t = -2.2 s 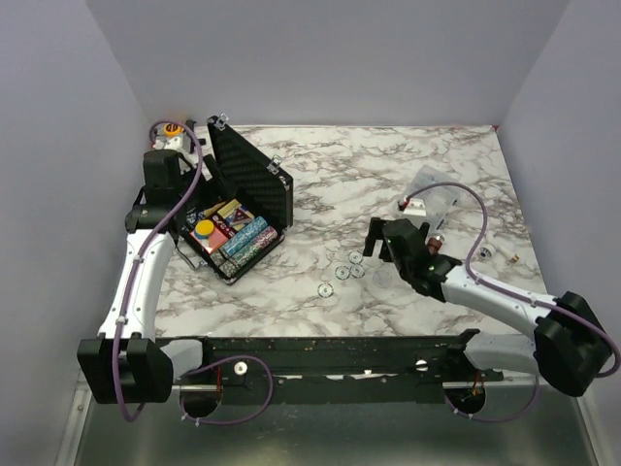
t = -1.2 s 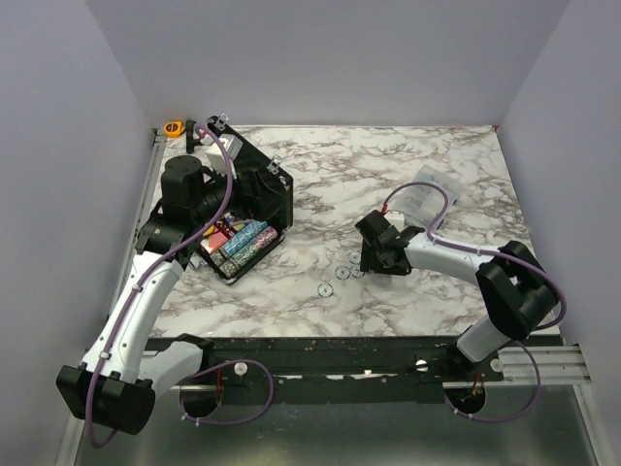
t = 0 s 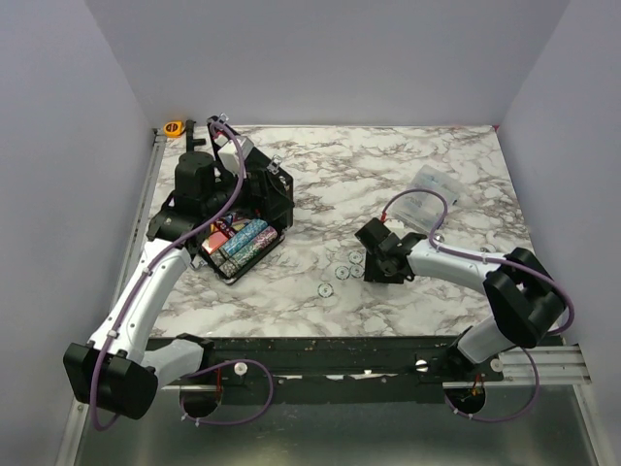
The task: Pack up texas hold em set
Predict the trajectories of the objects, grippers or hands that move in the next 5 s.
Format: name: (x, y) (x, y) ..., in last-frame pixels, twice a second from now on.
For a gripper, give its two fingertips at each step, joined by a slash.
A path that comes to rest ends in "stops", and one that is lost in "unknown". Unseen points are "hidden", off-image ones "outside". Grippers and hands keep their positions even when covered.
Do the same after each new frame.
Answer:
clear round dealer button: (383, 278) (368, 260) (348, 239) (332, 232) (325, 228) (319, 224) hidden hidden hidden hidden hidden
robot's left gripper: (272, 197)/(293, 202) (275, 200)/(296, 204) (295, 217)/(315, 222) (309, 231)/(326, 236) (307, 227)/(320, 230) (311, 225)/(317, 227) (312, 229)/(312, 229) (250, 237)/(250, 237) (215, 238)/(215, 238) stops
robot's right gripper: (371, 279)/(387, 281) (365, 269)/(380, 272) (349, 232)/(358, 242) (328, 221)/(330, 234) (320, 216)/(320, 229) (315, 217)/(316, 230) (318, 220)/(322, 238) (355, 229)/(376, 244) (358, 236)/(383, 247) stops

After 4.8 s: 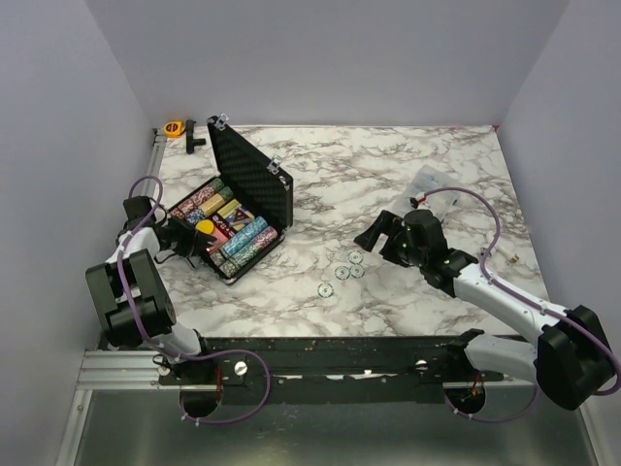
robot's left gripper: (213, 240)/(214, 238) (210, 246)/(215, 235) (201, 239)/(216, 220) (250, 208)/(274, 208) (244, 211)/(269, 210) (239, 168)/(268, 164) (238, 186)/(268, 183) stops
robot's right gripper: (357, 238)/(382, 249) (355, 241)/(379, 251) (353, 250)/(380, 255) (313, 282)/(342, 276) (321, 285)/(348, 279) (330, 267)/(357, 265) (325, 262)/(347, 256) (328, 268)/(347, 262) (330, 277)/(348, 271) stops

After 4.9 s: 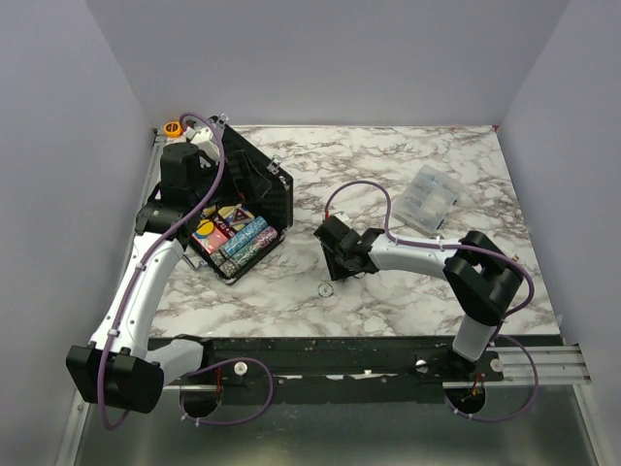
white and green poker chip: (342, 273) (334, 278) (334, 278) (334, 278) (334, 278) (334, 278) (334, 278) (331, 279) (325, 287) stops
robot's right gripper: (334, 276)/(345, 272) (333, 276)/(342, 273) (325, 278)/(347, 274) (323, 278)/(343, 276) (326, 280)/(343, 278) (327, 279)/(340, 278) (328, 278)/(340, 276) (326, 279)/(338, 278) (319, 289)/(330, 287) (317, 291)/(331, 289) (311, 279)/(342, 276)

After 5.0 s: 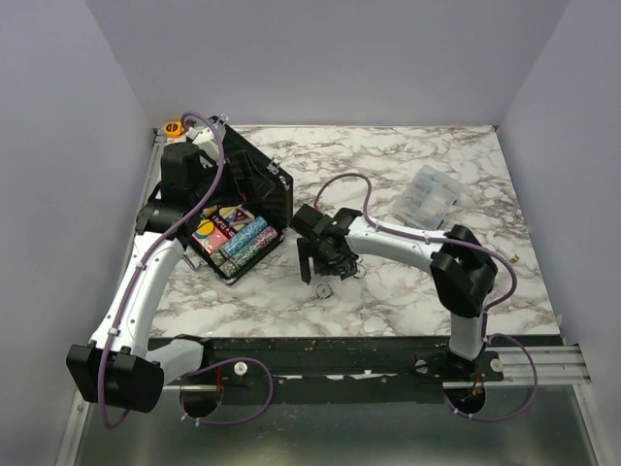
white and green poker chip: (358, 271) (358, 271) (358, 271) (358, 271) (355, 272) (347, 276) (332, 285) (325, 289) stops
robot's right gripper: (311, 280)/(342, 277) (350, 266)/(378, 270) (348, 268)/(372, 270) (349, 271)/(367, 271) (352, 272)/(364, 271) (343, 275)/(355, 274) (324, 284)/(336, 282) (320, 290)/(332, 288) (317, 291)/(333, 289) (323, 274)/(349, 272) (340, 255)/(366, 254)

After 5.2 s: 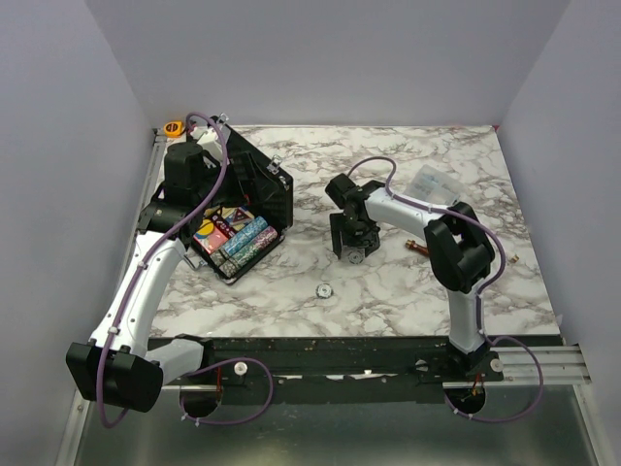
white and green poker chip: (355, 257) (355, 257) (352, 257) (349, 256) (327, 281) (324, 287) stops
robot's right gripper: (341, 257)/(365, 255) (344, 258)/(362, 256) (347, 258)/(359, 257) (345, 258)/(356, 257) (319, 284)/(331, 282) (318, 287)/(330, 286) (313, 290)/(335, 287) (311, 290)/(334, 291) (311, 291)/(333, 293) (316, 293)/(333, 294) (317, 293)/(333, 294)

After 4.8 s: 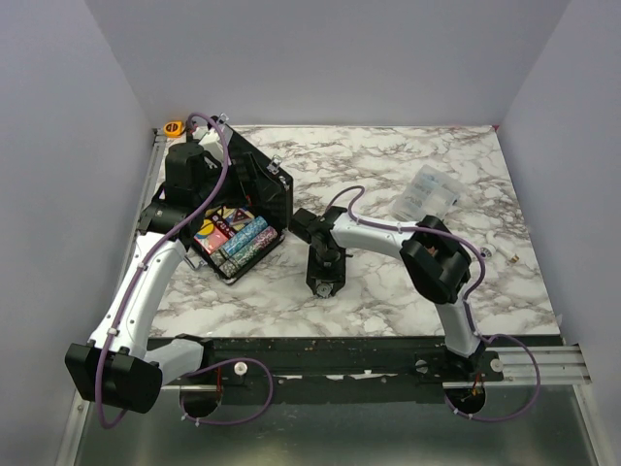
white and green poker chip: (324, 290) (324, 290) (326, 290) (331, 286) (326, 271) (319, 261) (317, 258) (316, 256) (314, 254) hidden hidden
white and green poker chip: (324, 289) (324, 289) (326, 289) (331, 285) (326, 270) (319, 260) (317, 257) (316, 255) (314, 253) hidden hidden
white and green poker chip: (324, 288) (324, 288) (326, 288) (331, 284) (326, 269) (319, 259) (317, 256) (316, 254) (314, 252) hidden hidden
robot's left gripper: (252, 189)/(279, 187) (253, 190)/(281, 187) (254, 189)/(281, 187) (255, 191)/(282, 188) (274, 247)/(293, 241) (295, 254)/(310, 252) (303, 255)/(311, 252) (306, 258)/(311, 255) (314, 250)/(314, 250) (287, 248)/(287, 248) (200, 223)/(200, 223)
robot's right gripper: (317, 293)/(333, 294) (318, 293)/(332, 294) (319, 293)/(333, 295) (327, 285)/(340, 288) (322, 268)/(333, 274) (311, 260)/(322, 269) (308, 256)/(319, 265) (307, 255)/(318, 264) (307, 250)/(317, 260) (317, 225)/(344, 244) (339, 234)/(370, 240)

